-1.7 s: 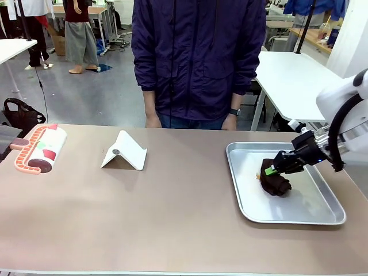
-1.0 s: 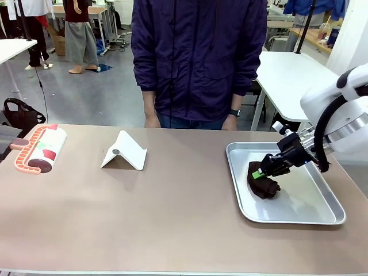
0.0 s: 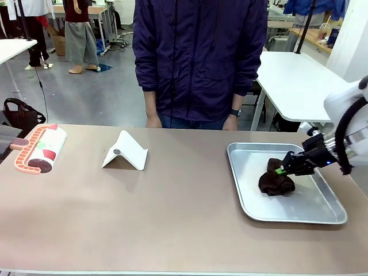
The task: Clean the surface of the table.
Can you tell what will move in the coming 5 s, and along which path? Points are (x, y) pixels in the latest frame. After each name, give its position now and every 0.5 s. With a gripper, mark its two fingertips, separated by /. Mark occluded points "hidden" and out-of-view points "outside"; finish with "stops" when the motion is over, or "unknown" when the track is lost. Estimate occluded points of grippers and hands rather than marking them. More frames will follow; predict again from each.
dark brown cloth: (277, 179) (282, 176) (293, 160) (313, 154) (337, 159) (352, 162) (352, 162) (342, 159) (317, 151) (269, 153) (211, 165)
lint roller with black handle: (29, 147) (29, 147) (29, 147) (29, 147) (29, 147) (29, 147) (29, 147) (36, 145) (51, 139) (83, 128) (118, 122)
robot's left gripper: outside outside outside outside outside outside outside outside outside (65, 109)/(62, 114) (106, 100)/(100, 103)
robot's right gripper: (279, 175)/(277, 174) (293, 172)/(292, 170) (296, 143)/(297, 141) (352, 121)/(356, 118) outside outside outside outside (363, 133)/(366, 129) (268, 130)/(268, 127) (210, 142)/(208, 140)

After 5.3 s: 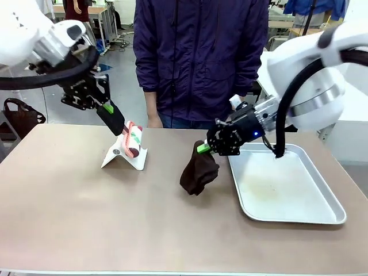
dark brown cloth: (200, 169) (201, 175) (202, 175) (201, 176) (200, 177) (198, 179) stops
lint roller with black handle: (122, 129) (132, 134) (135, 134) (134, 136) (133, 139) (132, 141) (133, 143) (131, 143) stops
robot's left gripper: (112, 112)/(106, 115) (126, 116)/(120, 118) (126, 116)/(120, 118) (127, 119)/(122, 121) (125, 125)/(120, 127) (124, 126)/(119, 128) (125, 127)/(118, 130) (126, 125)/(110, 131) (124, 116)/(98, 126) (106, 110)/(78, 123) (73, 121)/(58, 140)
robot's right gripper: (200, 154)/(199, 152) (202, 158)/(200, 156) (201, 160)/(200, 158) (199, 165)/(197, 163) (197, 167)/(195, 166) (195, 169)/(194, 167) (193, 172)/(191, 171) (195, 173)/(187, 167) (205, 173)/(190, 159) (224, 165)/(205, 150) (252, 164)/(244, 139)

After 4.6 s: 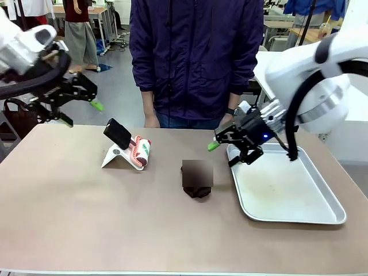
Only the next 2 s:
robot's left gripper: (101, 111)/(73, 126) (64, 122)/(54, 142) (31, 121)/(40, 146) (37, 123)/(45, 147) (35, 123)/(43, 148)
robot's right gripper: (229, 166)/(211, 149) (258, 159)/(255, 132) (276, 153)/(280, 123) (272, 154)/(275, 124) (273, 153)/(276, 124)

